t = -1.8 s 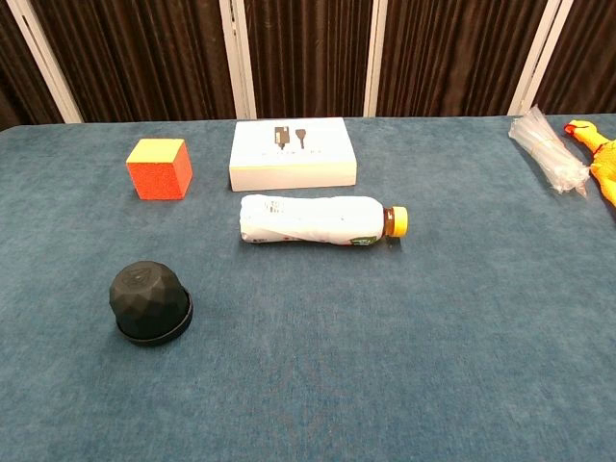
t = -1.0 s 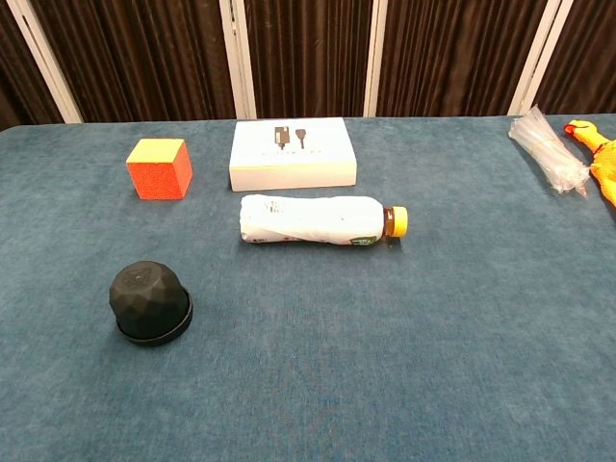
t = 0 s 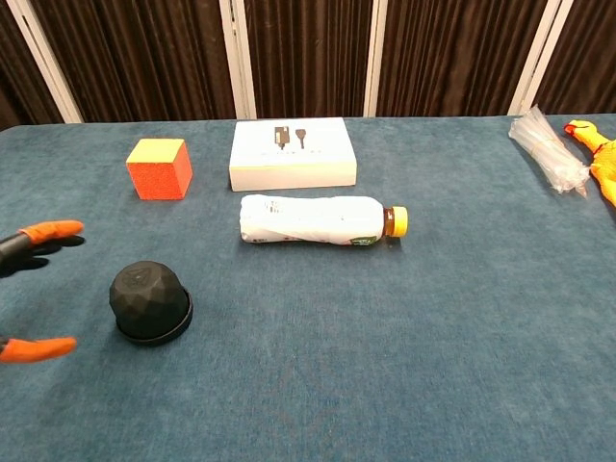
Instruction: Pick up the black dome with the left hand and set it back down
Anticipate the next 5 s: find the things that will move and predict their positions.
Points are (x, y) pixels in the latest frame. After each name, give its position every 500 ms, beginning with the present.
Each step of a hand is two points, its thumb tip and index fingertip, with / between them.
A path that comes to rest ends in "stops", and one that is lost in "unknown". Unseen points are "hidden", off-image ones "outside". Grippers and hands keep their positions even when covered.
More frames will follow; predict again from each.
black faceted dome: (149, 299) (149, 299) (149, 299) (149, 300) (147, 299) (138, 281) (75, 197) (12, 157) (200, 242) (0, 134) (0, 136)
black round base tray: (155, 314) (155, 314) (155, 314) (155, 315) (153, 312) (144, 295) (87, 215) (15, 180) (201, 262) (0, 157) (0, 160)
left robot hand: (74, 344)/(82, 226) (112, 346)/(115, 234) (143, 349)/(143, 241) (148, 355)/(148, 246) (147, 348)/(146, 239) (138, 327)/(134, 219) (82, 243)/(73, 145) outside (210, 299)/(216, 201) outside outside

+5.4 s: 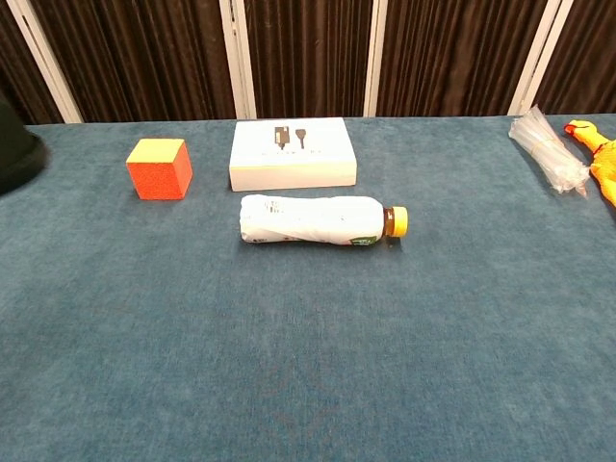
black faceted dome: (0, 138) (143, 184) hidden (0, 123) (0, 155) (8, 55) (9, 167) (41, 209) (83, 243) (95, 252) (95, 252)
black round base tray: (0, 162) (153, 210) hidden (5, 155) (0, 178) (16, 83) (20, 192) (50, 227) (90, 258) (101, 266) (101, 267)
left robot hand: outside (141, 244)/(146, 134) outside outside outside outside outside (42, 252)/(25, 175) (90, 280)/(87, 206) (98, 279)/(104, 197) (89, 278)/(95, 196)

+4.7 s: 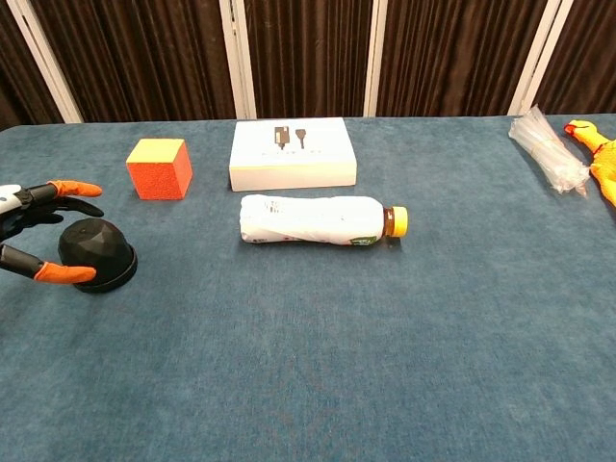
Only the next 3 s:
black faceted dome: (95, 252) (95, 252) (95, 252) (96, 249) (110, 235) (166, 242) (185, 261)
left robot hand: (94, 273)/(100, 192) (88, 276)/(93, 197) (88, 261)/(92, 196) (89, 253)/(95, 202) (103, 237)/(109, 189) (159, 242)/(166, 192) (173, 265)/(183, 192)

